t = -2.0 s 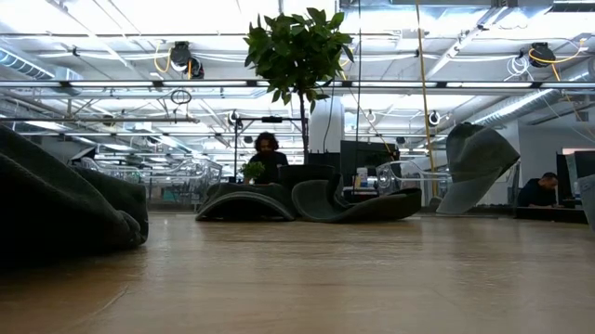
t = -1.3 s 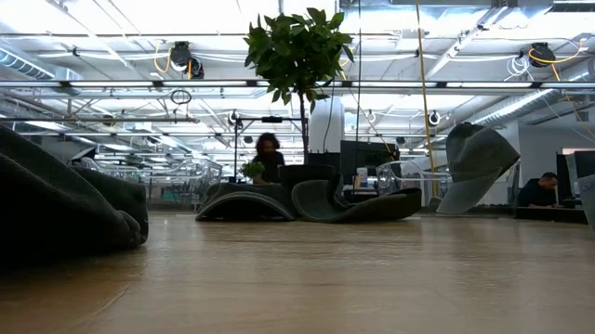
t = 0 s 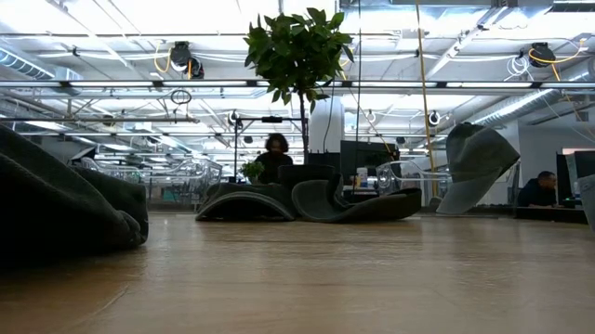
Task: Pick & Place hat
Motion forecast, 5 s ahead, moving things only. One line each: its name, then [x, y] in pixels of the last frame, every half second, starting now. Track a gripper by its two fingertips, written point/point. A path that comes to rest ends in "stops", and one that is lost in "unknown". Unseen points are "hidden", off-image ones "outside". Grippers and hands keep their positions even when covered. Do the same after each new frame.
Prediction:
gray baseball cap: hidden hidden hidden hidden [427, 58] [436, 97] [442, 129] [453, 151] [459, 161] stops
robot's right gripper: outside outside outside outside [411, 29]/[411, 29] [419, 64]/[419, 64] [423, 94]/[423, 94] [435, 111]/[435, 111] [442, 128]/[443, 128] [442, 107]/[452, 105] [450, 71]/[463, 71]

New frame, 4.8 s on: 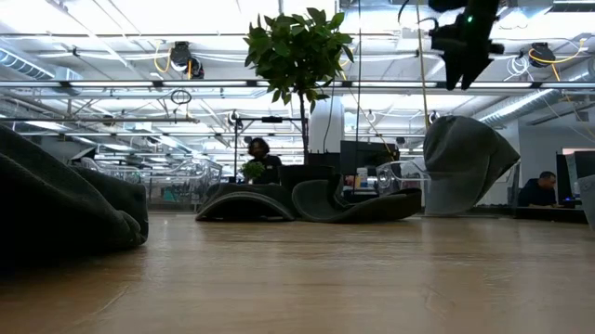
gray baseball cap: [589, 200] [589, 200] [589, 200] [589, 200] [589, 200] [589, 200] hidden hidden hidden [583, 139] [528, 113]
robot's right gripper: [447, 85]/[460, 84] [440, 45]/[450, 49] [416, 2]/[417, 20] outside/[446, 15] [547, 27]/[520, 60] [567, 71]/[534, 99] outside/[563, 153] outside outside outside [490, 49]/[490, 49]

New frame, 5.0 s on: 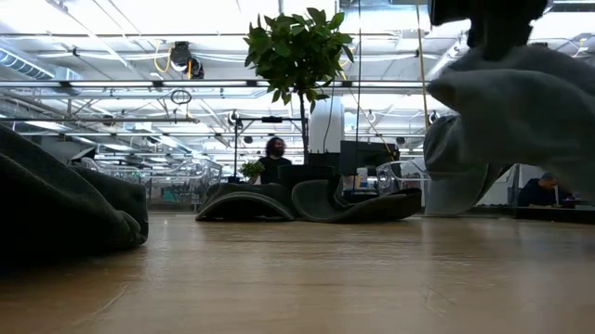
robot's right gripper: [490, 49]/[490, 49] outside outside outside outside outside outside outside outside outside outside

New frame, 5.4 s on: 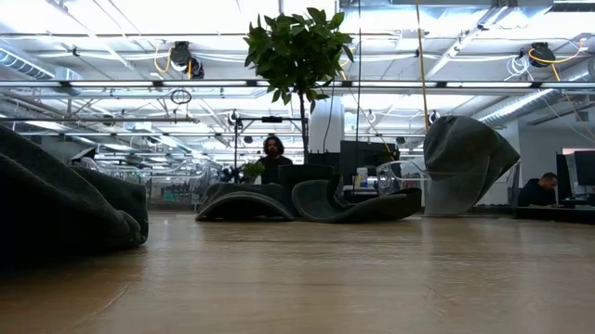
gray baseball cap: hidden hidden hidden hidden hidden hidden [368, 6] [392, 12] [405, 40] [413, 73] [417, 107]
robot's right gripper: outside outside outside outside outside outside outside outside [388, 0]/[388, 0] [392, 42]/[392, 42] [394, 75]/[394, 75]

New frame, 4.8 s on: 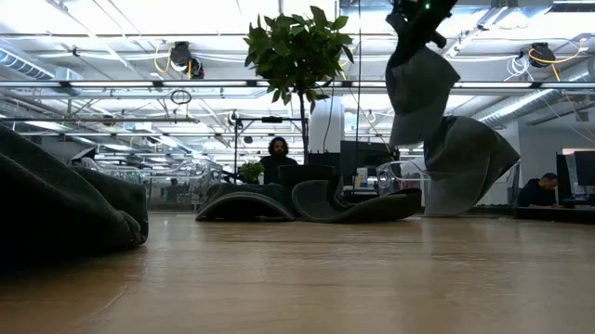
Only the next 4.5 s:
gray baseball cap: [418, 93] [416, 128] [423, 151] [416, 148] [423, 158] stops
robot's right gripper: [394, 61]/[394, 61] [394, 91]/[394, 91] [401, 117]/[401, 117] [393, 114]/[393, 114] [410, 126]/[410, 126] [407, 105]/[417, 106] [389, 24]/[402, 39] outside outside outside

